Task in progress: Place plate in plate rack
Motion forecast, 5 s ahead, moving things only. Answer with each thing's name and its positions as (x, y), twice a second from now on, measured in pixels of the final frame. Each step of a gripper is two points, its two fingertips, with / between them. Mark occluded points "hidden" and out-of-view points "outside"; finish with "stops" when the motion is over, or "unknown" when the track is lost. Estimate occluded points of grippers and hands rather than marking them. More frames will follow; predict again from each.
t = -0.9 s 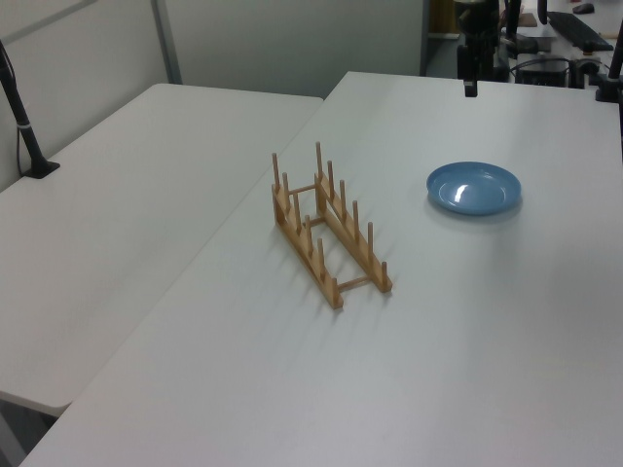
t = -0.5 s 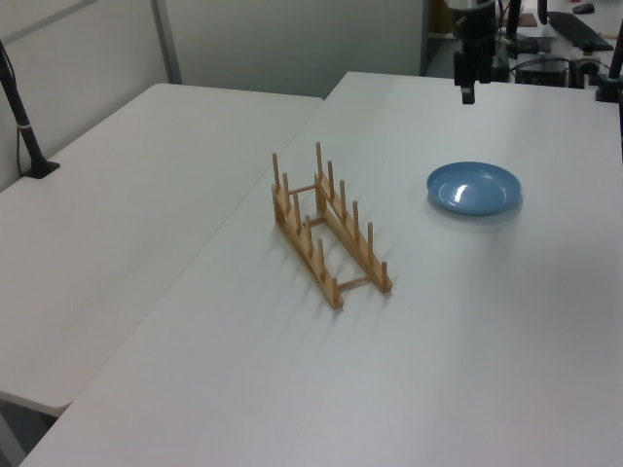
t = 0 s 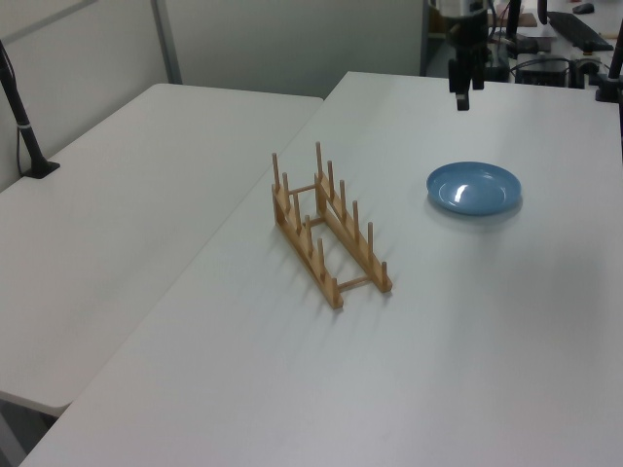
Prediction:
blue plate: (474, 189) (474, 189) (474, 189) (475, 190) (469, 192) (448, 163) (415, 101) (367, 85) (343, 124) (344, 167) (351, 209)
gripper: (478, 91)/(464, 110) (462, 123)/(459, 138) (448, 146)/(449, 161) (451, 162)/(453, 176) (456, 173)/(457, 175) (448, 151)/(448, 152) (422, 66)/(422, 67) (373, 30)/(373, 32) (357, 75)/(357, 77) (357, 112)/(357, 115) (362, 154)/(362, 157)

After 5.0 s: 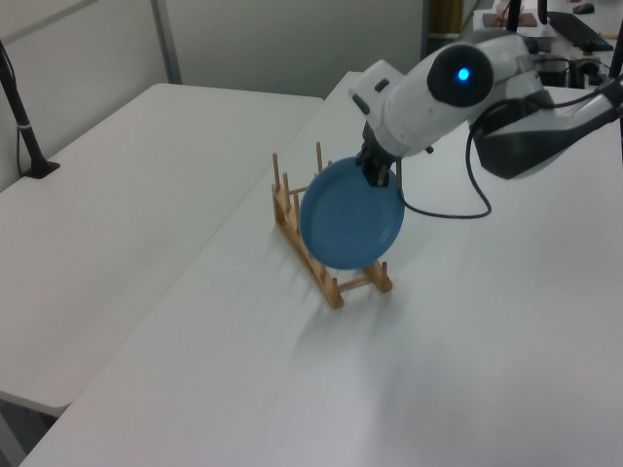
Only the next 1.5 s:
blue plate: (351, 213) (352, 227) (349, 238) (350, 239)
gripper: (362, 158)/(361, 160) (361, 172)/(361, 175) (364, 161)/(359, 195) (373, 159)/(357, 198)

